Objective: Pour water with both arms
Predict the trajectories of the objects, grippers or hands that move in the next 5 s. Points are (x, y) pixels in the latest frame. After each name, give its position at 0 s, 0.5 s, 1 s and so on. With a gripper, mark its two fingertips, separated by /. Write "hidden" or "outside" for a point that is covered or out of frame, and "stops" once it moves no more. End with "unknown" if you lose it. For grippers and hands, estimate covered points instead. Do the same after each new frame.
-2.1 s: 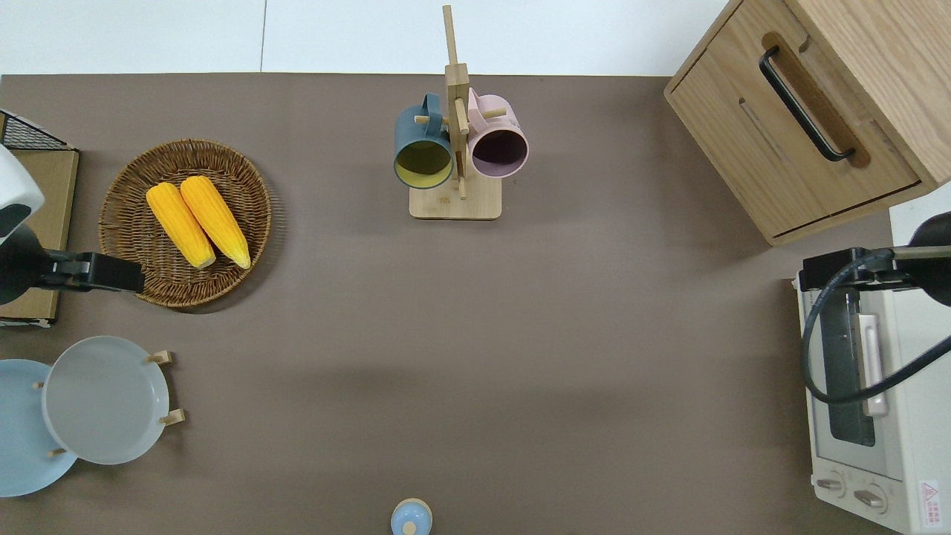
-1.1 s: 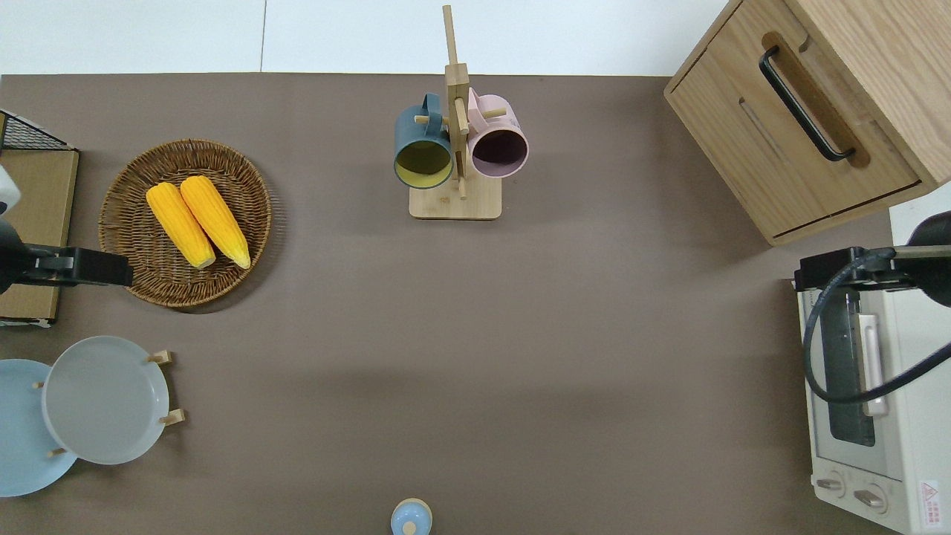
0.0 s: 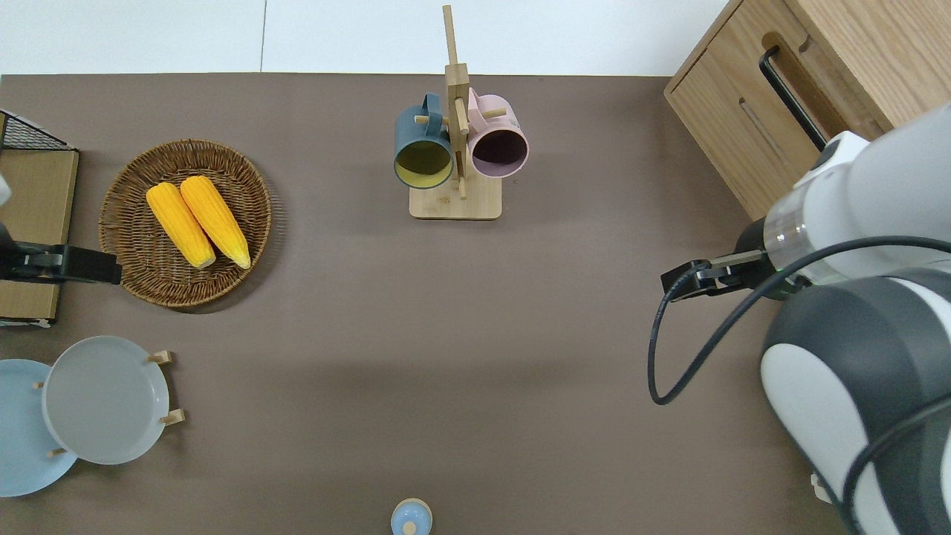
pink mug: (496, 137) (496, 137) (496, 137) (496, 137) (496, 137) (497, 135) (501, 126) (501, 122) (506, 120) (517, 115) (538, 109)
right gripper: (761, 256)/(764, 285) (690, 240)/(697, 272) (624, 218)/(637, 246) (557, 189)/(578, 209) (535, 174)/(560, 187) (506, 152)/(532, 149) (509, 144)/(530, 133) (510, 142)/(530, 131) (515, 139)/(536, 129) (529, 135)/(549, 123) (552, 129)/(571, 117)

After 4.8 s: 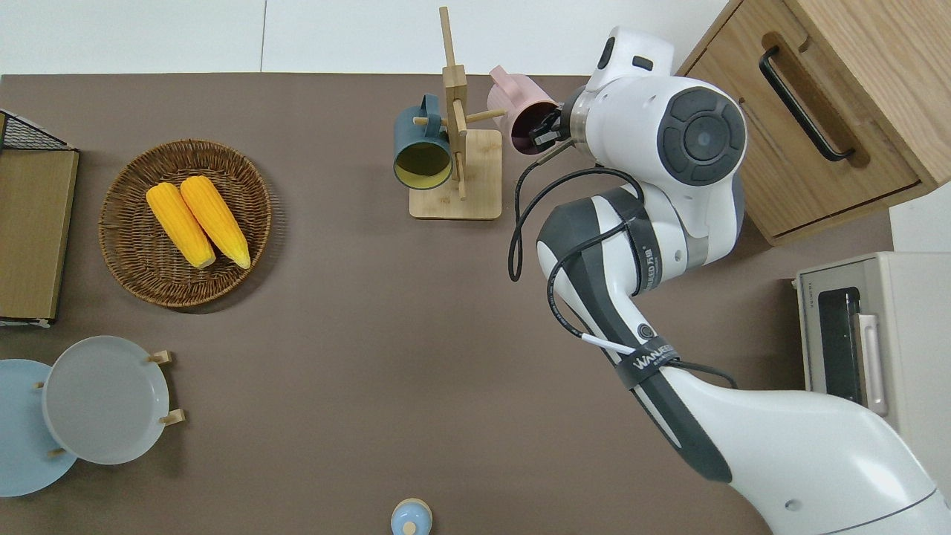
pink mug: (525, 111) (558, 106) (577, 163) (516, 242) (435, 290) (379, 311) (372, 313) (362, 311) (352, 309) stops
clear bottle with metal cap: hidden hidden hidden hidden hidden hidden hidden hidden (162, 345) (245, 370) (296, 389)
left gripper: outside outside outside outside outside outside outside outside (178, 331)/(146, 358) (264, 361)/(227, 378) (317, 385)/(278, 395)
right gripper: (538, 132)/(557, 120) (574, 125)/(592, 113) (598, 176)/(615, 164) (528, 249)/(545, 241) (447, 293)/(462, 287) (391, 314)/(406, 310) (386, 314)/(402, 310) (397, 291)/(416, 292) (407, 269)/(431, 275) (543, 233)/(562, 251) (639, 227)/(655, 250)

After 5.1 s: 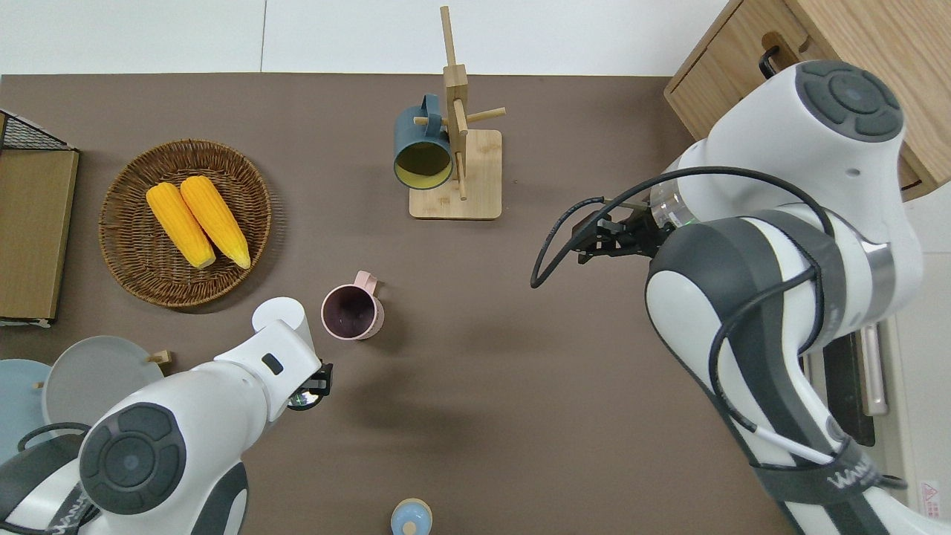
clear bottle with metal cap: (302, 391) (324, 406) (325, 406) (325, 404) (324, 403) (320, 405) (316, 407) (315, 409) (312, 405) (308, 402) (305, 398)
left gripper: (322, 388)/(284, 397) (343, 405)/(305, 409) (345, 403)/(306, 406) (346, 400)/(306, 400) (345, 398)/(305, 397) (342, 399)/(301, 397) (339, 400)/(297, 397) (337, 401)/(296, 398) (334, 399)/(292, 397) (329, 396)/(289, 396) (325, 394)/(285, 395)
right gripper: (651, 227)/(666, 251) (748, 227)/(758, 254) (818, 234)/(825, 259) (886, 241)/(891, 264) (935, 247)/(938, 267) (931, 247)/(934, 267) stops

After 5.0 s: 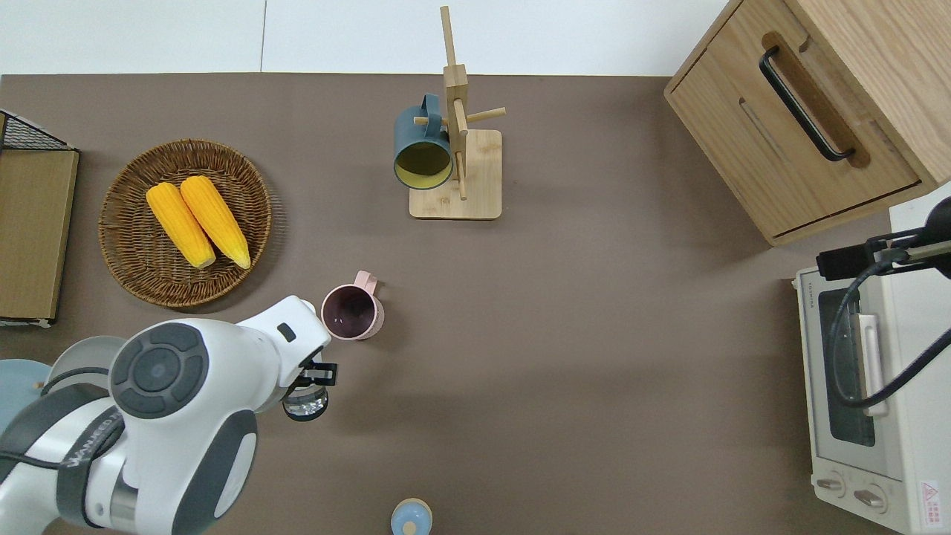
clear bottle with metal cap: (305, 398) (216, 338) (108, 289) (18, 247) hidden hidden hidden hidden hidden hidden hidden
left gripper: (325, 394)/(285, 395) (232, 326)/(198, 345) (120, 273)/(92, 300) (24, 227)/(2, 259) outside outside outside outside outside outside outside

